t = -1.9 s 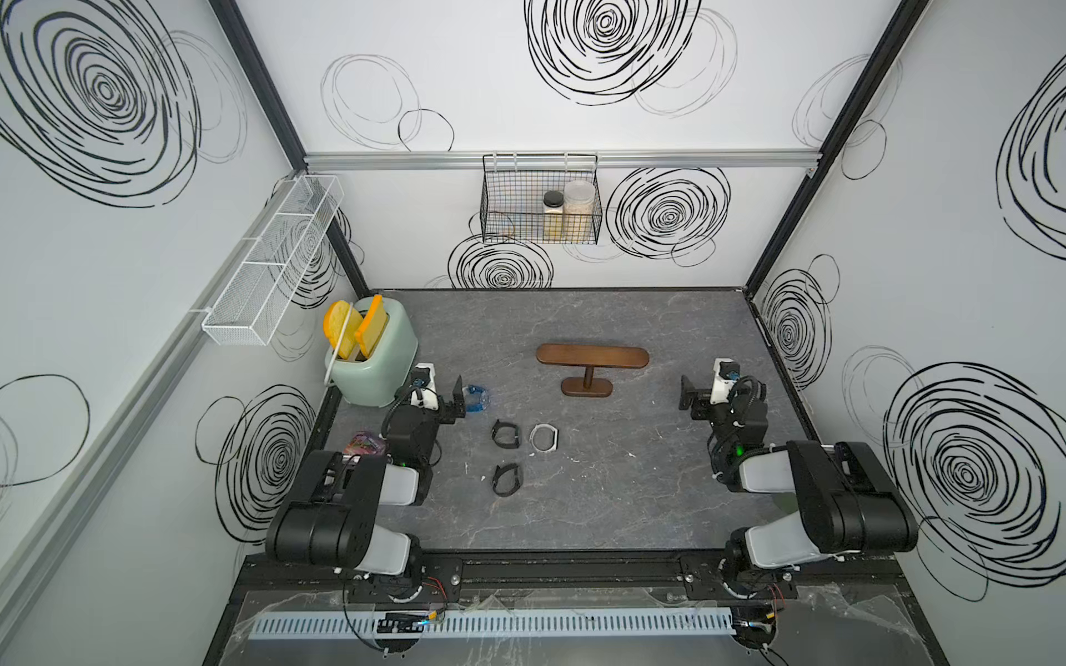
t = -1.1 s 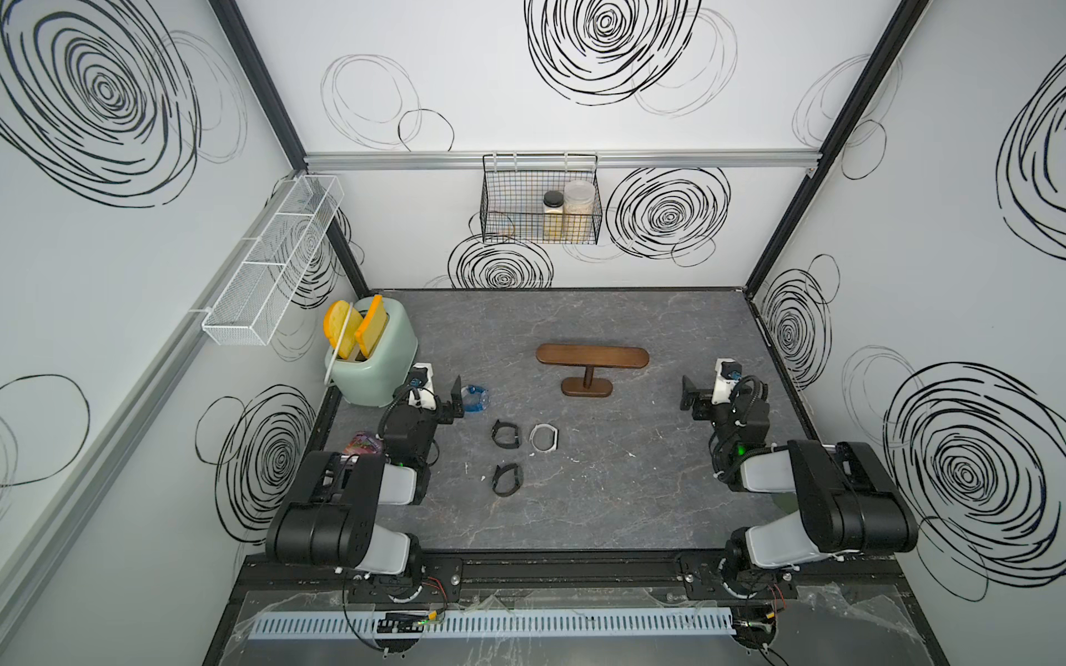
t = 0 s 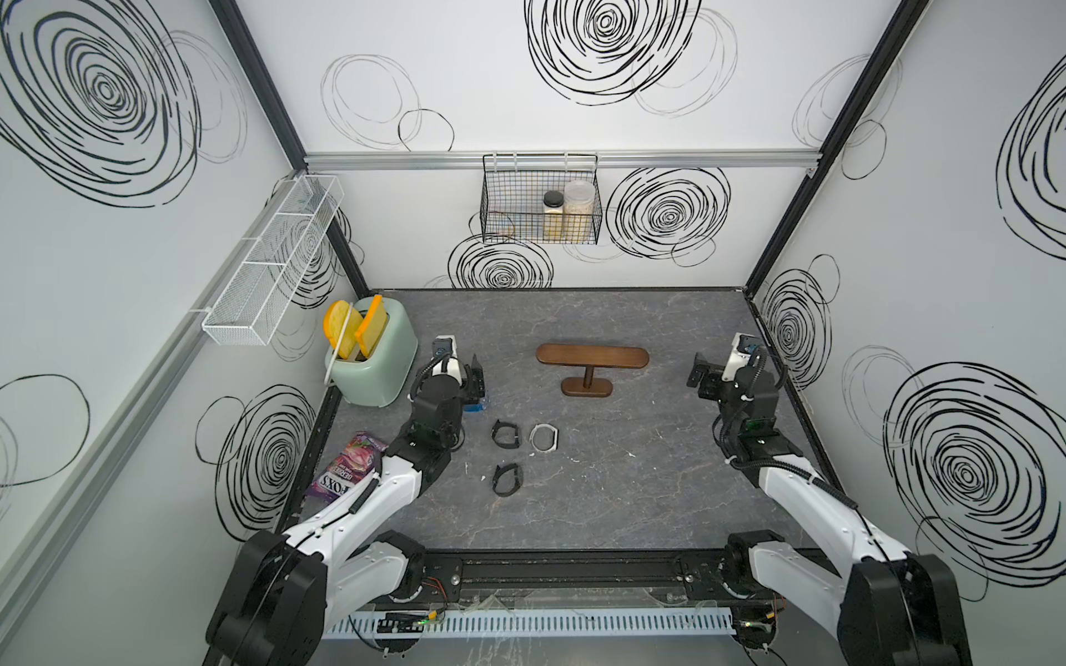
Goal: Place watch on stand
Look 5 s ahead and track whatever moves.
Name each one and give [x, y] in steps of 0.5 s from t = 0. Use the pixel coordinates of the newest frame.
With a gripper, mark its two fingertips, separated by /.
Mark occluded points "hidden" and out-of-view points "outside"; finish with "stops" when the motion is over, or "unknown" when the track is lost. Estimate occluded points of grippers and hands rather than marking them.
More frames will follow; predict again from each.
blue watch: [475, 398] [475, 398] hidden hidden [475, 398] [475, 398] [473, 400] [472, 402] hidden hidden [540, 411]
robot's left gripper: [438, 359]/[474, 358] [450, 354]/[479, 358] [459, 388]/[482, 395] [466, 397]/[486, 402] [471, 393]/[490, 399] [475, 397]/[492, 402] [478, 395]/[493, 400] [481, 395]/[491, 397] [487, 392]/[493, 394] [525, 392]/[530, 393] [540, 406]/[542, 407]
robot's right gripper: [698, 355]/[742, 363] [656, 383]/[691, 387] [607, 413]/[638, 408] [589, 431]/[619, 425] [583, 436]/[613, 429] [584, 440]/[615, 433] [585, 438]/[616, 432] [589, 436]/[619, 429] [592, 436]/[624, 427] [596, 415]/[628, 403] [574, 419]/[591, 409]

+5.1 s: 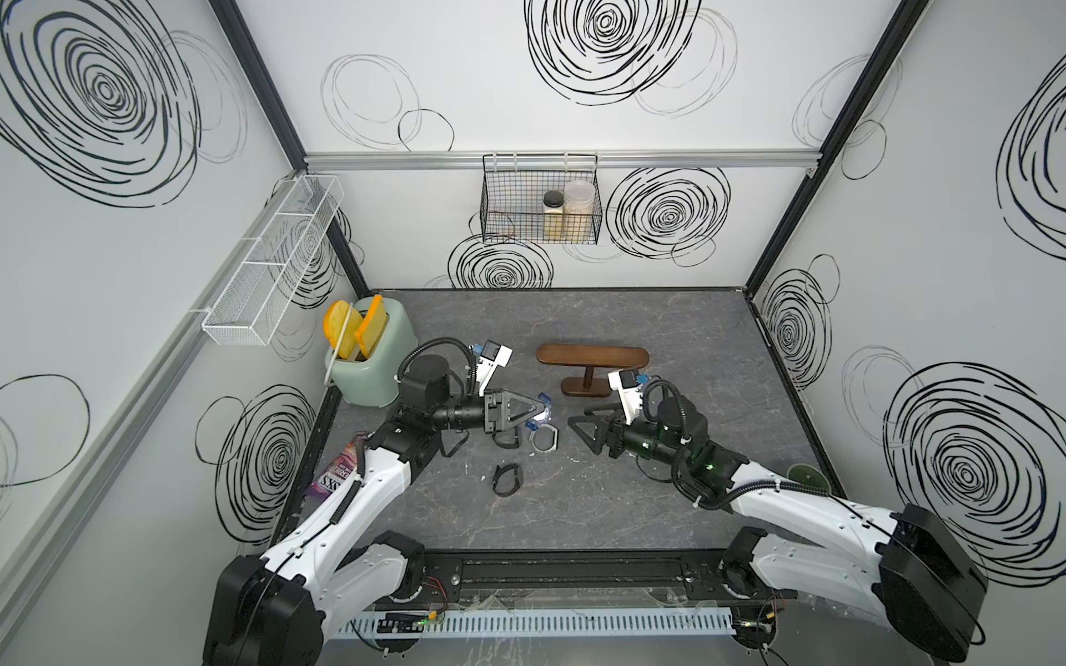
robot's left gripper: [542, 407]/[543, 408] [549, 408]/[551, 409] [552, 409]/[554, 410] [549, 405]/[550, 406] [525, 392]/[536, 399] [527, 403]/[548, 422] [533, 403]/[554, 421] [537, 405]/[556, 421] [541, 406]/[555, 417] [527, 385]/[543, 394] [510, 361]/[527, 367]
robot's right gripper: [569, 421]/[585, 411] [556, 420]/[568, 409] [543, 415]/[551, 407] [547, 410]/[548, 409] [562, 400]/[564, 400] [560, 409]/[562, 408] [557, 410]/[559, 409] [557, 410]/[558, 410] [556, 409]/[557, 408] [588, 384]/[613, 377] [660, 358]/[676, 360]

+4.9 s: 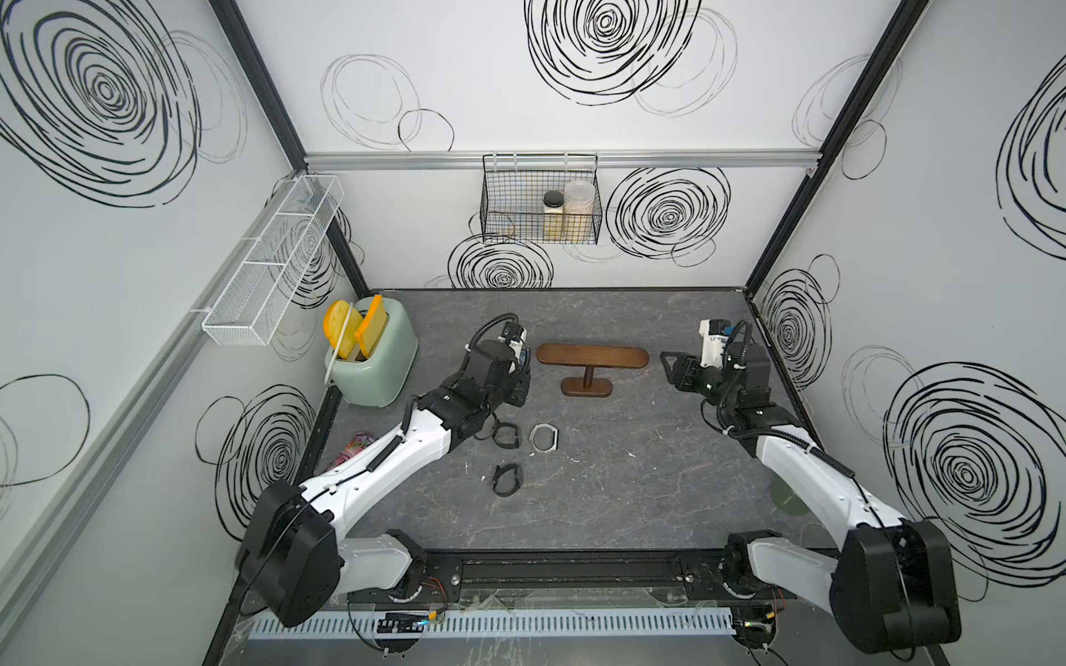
robot's left gripper: [510, 364]/[527, 370] [512, 354]/[529, 359] [516, 349]/[533, 354] [522, 348]/[538, 353] [527, 351]/[542, 356] [533, 354]/[548, 359] [543, 354]/[558, 360] [559, 356]/[574, 362] [573, 357]/[588, 363] [571, 355]/[591, 363] [568, 344]/[589, 352]
robot's right gripper: [660, 355]/[677, 357] [651, 354]/[662, 356] [645, 354]/[655, 354] [640, 357]/[649, 358] stops

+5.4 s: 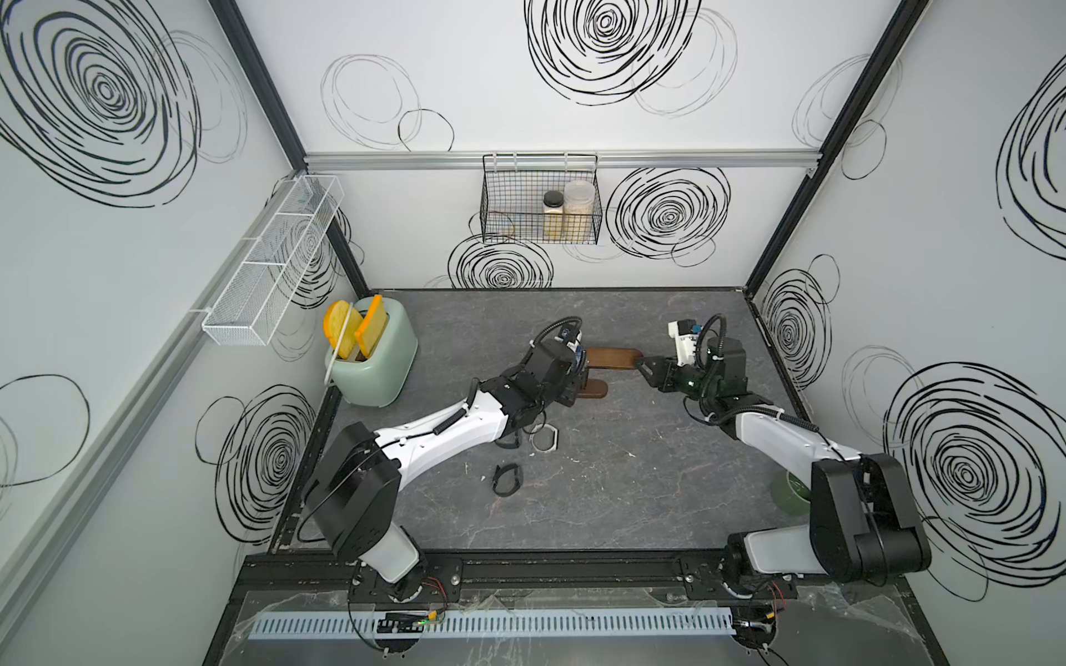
black watch: [506, 435] [506, 435] [506, 435] [506, 435] [506, 435] hidden hidden hidden hidden hidden [532, 408]
robot's left gripper: [562, 365]/[575, 371] [566, 373]/[578, 378] [564, 367]/[578, 373] [566, 359]/[580, 365] [564, 355]/[579, 361] [521, 377]/[537, 380] [504, 432]/[516, 434] [510, 433]/[523, 434] [518, 434]/[520, 434] [523, 408]/[526, 408] [535, 408]/[536, 407]
robot's right gripper: [634, 361]/[645, 361] [634, 361]/[645, 361] [634, 361]/[645, 361] [634, 361]/[645, 361] [634, 362]/[645, 362] [636, 363]/[653, 362] [626, 419]/[646, 415] [620, 437]/[641, 433] [614, 442]/[634, 437] [606, 429]/[621, 424] [567, 417]/[576, 409]

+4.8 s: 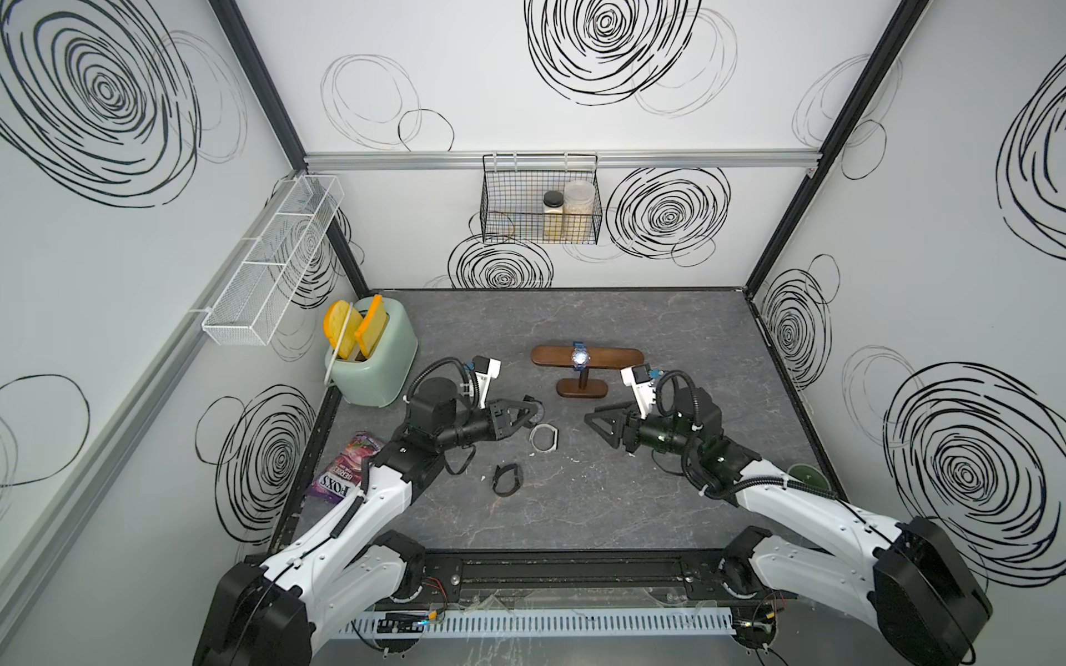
robot's left gripper: [533, 409]/[535, 408] [535, 399]/[535, 399] [534, 402]/[535, 401] [534, 401]/[535, 401] [517, 398]/[523, 395] [528, 419]/[548, 432] [516, 415]/[542, 431] [521, 413]/[546, 428] [527, 410]/[547, 422] [528, 407]/[545, 417] [517, 385]/[535, 393]
robot's right gripper: [585, 419]/[595, 412] [556, 420]/[565, 412] [541, 409]/[548, 401] [529, 406]/[533, 401] [535, 403]/[536, 403] [545, 396]/[546, 395] [546, 398]/[547, 397] [546, 398]/[547, 398] [546, 398]/[547, 397] [546, 398]/[547, 397] [558, 394]/[573, 387]

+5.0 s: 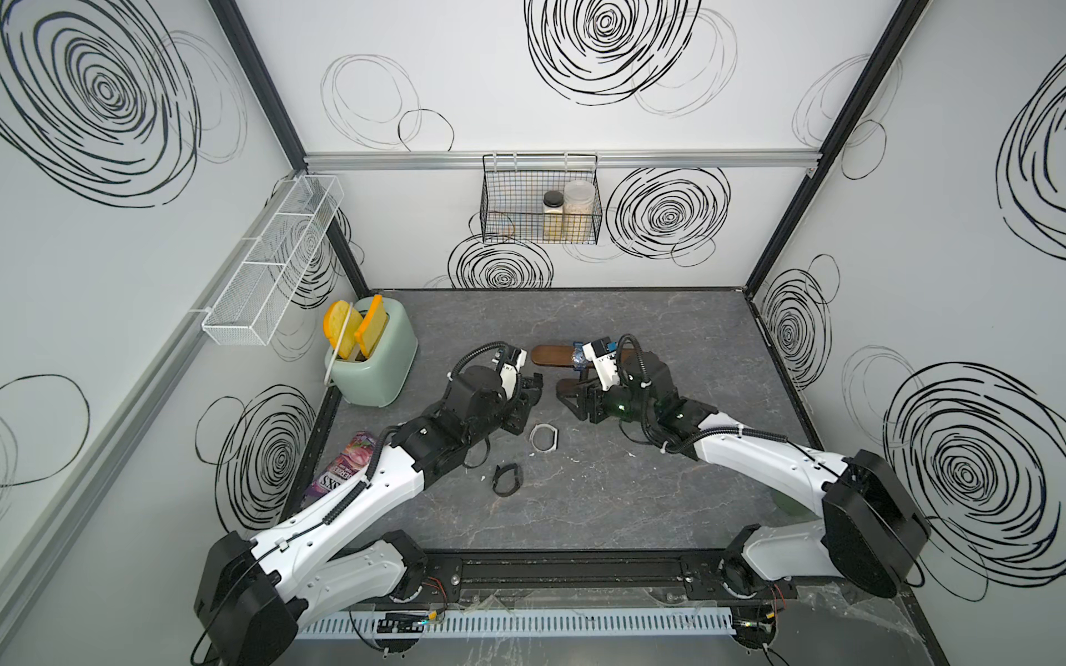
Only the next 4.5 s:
black watch: [531, 391] hidden hidden hidden hidden hidden hidden hidden hidden [560, 358]
robot's left gripper: [517, 385]/[535, 393] [507, 352]/[526, 357] [512, 350]/[529, 355] [515, 351]/[532, 357] [525, 351]/[543, 357] [535, 354]/[552, 360] [546, 355]/[563, 361] [552, 355]/[570, 361] [548, 353]/[570, 361] [520, 361]/[545, 368]
robot's right gripper: [558, 394]/[573, 387] [644, 346]/[658, 347] [646, 350]/[656, 352] [640, 356]/[649, 357] [636, 358]/[645, 359] [634, 360]/[642, 361] [634, 361]/[641, 361] [634, 361]/[641, 361] [633, 361]/[640, 361] [638, 356]/[648, 356]

